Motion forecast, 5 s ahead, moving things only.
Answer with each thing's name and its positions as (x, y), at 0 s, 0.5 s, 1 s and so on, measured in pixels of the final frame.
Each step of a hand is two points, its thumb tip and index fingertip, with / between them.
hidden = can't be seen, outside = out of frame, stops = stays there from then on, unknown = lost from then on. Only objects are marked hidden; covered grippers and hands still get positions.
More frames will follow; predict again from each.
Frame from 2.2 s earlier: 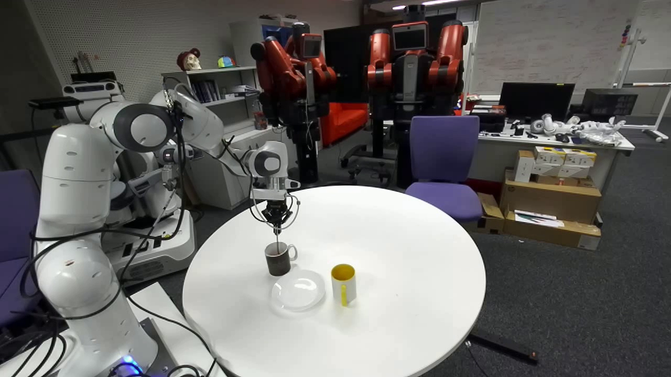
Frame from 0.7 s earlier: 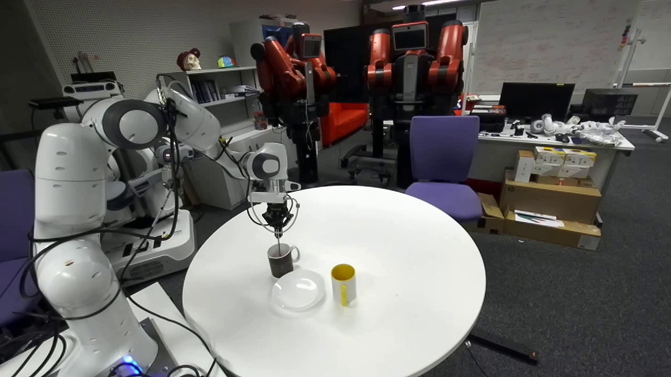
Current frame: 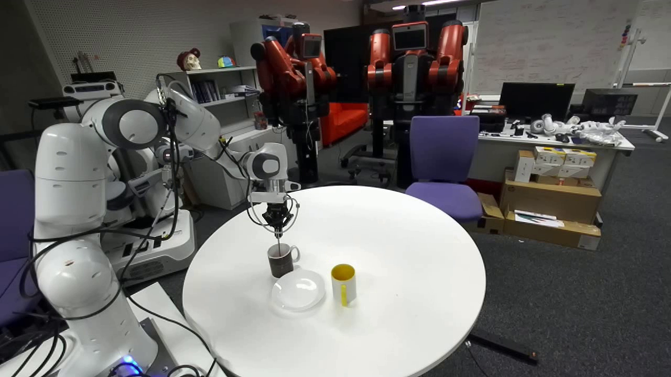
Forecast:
human hand: outside outside outside outside outside outside outside outside (426, 258)/(418, 287) (417, 283)/(417, 318) outside

